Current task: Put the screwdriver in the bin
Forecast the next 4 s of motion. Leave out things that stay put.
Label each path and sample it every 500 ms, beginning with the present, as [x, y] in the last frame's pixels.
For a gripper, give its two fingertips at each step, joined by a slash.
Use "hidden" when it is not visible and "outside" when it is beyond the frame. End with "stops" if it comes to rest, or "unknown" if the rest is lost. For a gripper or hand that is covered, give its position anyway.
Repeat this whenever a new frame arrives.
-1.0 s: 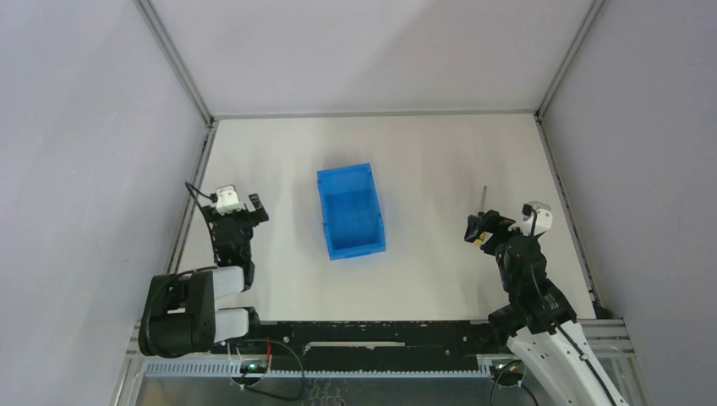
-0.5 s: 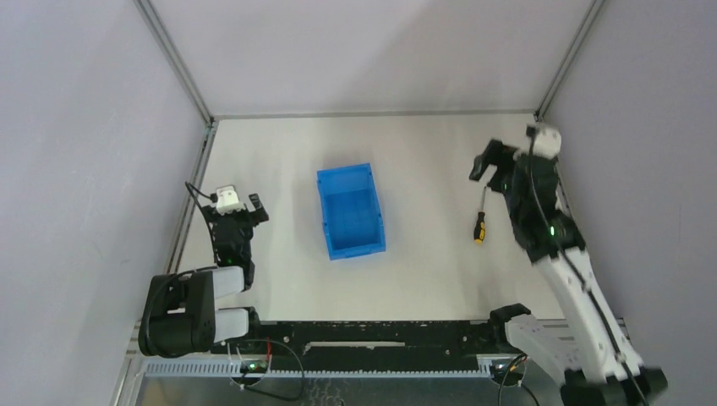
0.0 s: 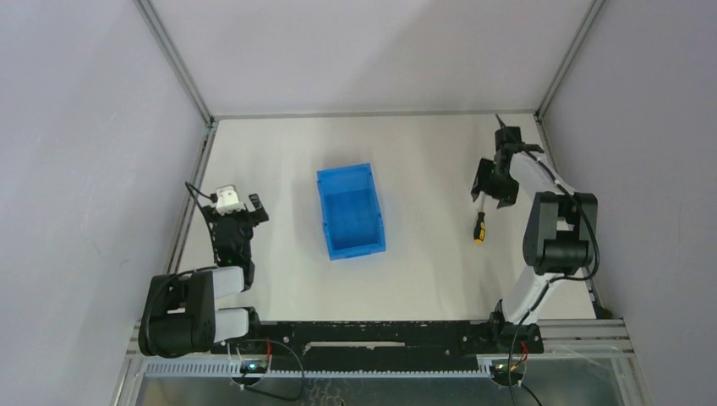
black and yellow screwdriver: [481, 219] [483, 218] [486, 199] [434, 204] [370, 210] [351, 215] [349, 220] [355, 224] [357, 224]
right gripper: [473, 200]/[499, 206] [478, 219]/[487, 221] [480, 202]/[488, 203] [429, 206]/[436, 205] [366, 210]/[373, 207] [347, 213]/[354, 210] [344, 216]/[351, 213] [368, 204]/[385, 200] [422, 220]/[443, 221]

